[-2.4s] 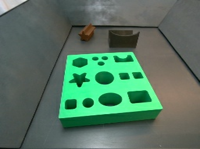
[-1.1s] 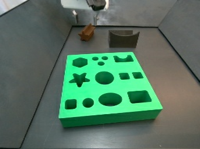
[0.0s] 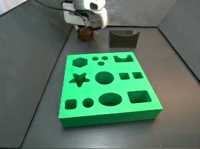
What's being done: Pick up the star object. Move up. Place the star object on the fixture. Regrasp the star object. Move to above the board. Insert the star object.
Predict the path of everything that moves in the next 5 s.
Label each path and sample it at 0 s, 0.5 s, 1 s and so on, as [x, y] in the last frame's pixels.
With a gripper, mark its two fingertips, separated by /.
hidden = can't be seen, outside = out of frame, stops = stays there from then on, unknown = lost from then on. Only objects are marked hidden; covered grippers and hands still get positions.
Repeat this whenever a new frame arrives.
brown star-shaped peg: [87, 32] [85, 33] [85, 32] [85, 27] [85, 19] [84, 8] [85, 1] [92, 2] [102, 5] [111, 5] [119, 3]
gripper: [95, 39]/[80, 37] [90, 39]/[83, 38] [90, 38]/[84, 37] [90, 34]/[84, 34] [91, 26]/[83, 25] [90, 14]/[83, 14] [90, 1]/[81, 1] [98, 8]/[89, 8] [109, 11]/[100, 11] [118, 9]/[108, 10] [127, 4]/[117, 5]

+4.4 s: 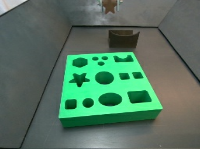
brown star-shaped peg: [110, 5] [117, 3] [125, 1] [126, 4] [125, 19] [125, 28] [124, 30] stops
gripper: [115, 11]/[106, 12] [125, 4]/[115, 5] [132, 4]/[123, 5] [132, 7]/[122, 8] [130, 24]/[121, 24] [129, 35]/[121, 35] [133, 36]/[117, 35] [137, 25]/[118, 25] [140, 11]/[119, 11] [144, 1]/outside [144, 1]/outside

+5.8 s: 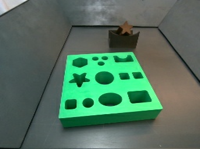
brown star-shaped peg: [124, 30] [124, 30] [124, 30] [124, 30] [124, 30] [124, 30] hidden [122, 13] [120, 5] hidden hidden
gripper: outside outside outside outside [134, 15]/[114, 14] [132, 28]/[114, 27] [127, 33]/[119, 33] [126, 22]/[118, 21] [126, 7]/[117, 5] outside outside

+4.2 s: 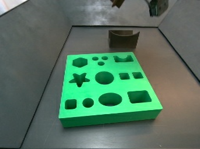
brown star-shaped peg: [119, 0] hidden hidden hidden hidden hidden [93, 1] [85, 9] [77, 29] [75, 41] [76, 53]
gripper: outside outside outside outside outside outside outside [93, 6]/[74, 4] [87, 26]/[68, 25] [83, 48]/[66, 46] [84, 54]/[68, 52]

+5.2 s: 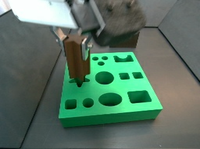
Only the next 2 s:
brown star-shaped peg: [78, 57] [78, 63] [78, 65] hidden hidden
gripper: [85, 58]/[69, 55] [84, 62]/[70, 59] [84, 65]/[70, 62] [82, 70]/[70, 65] [81, 77]/[69, 72]

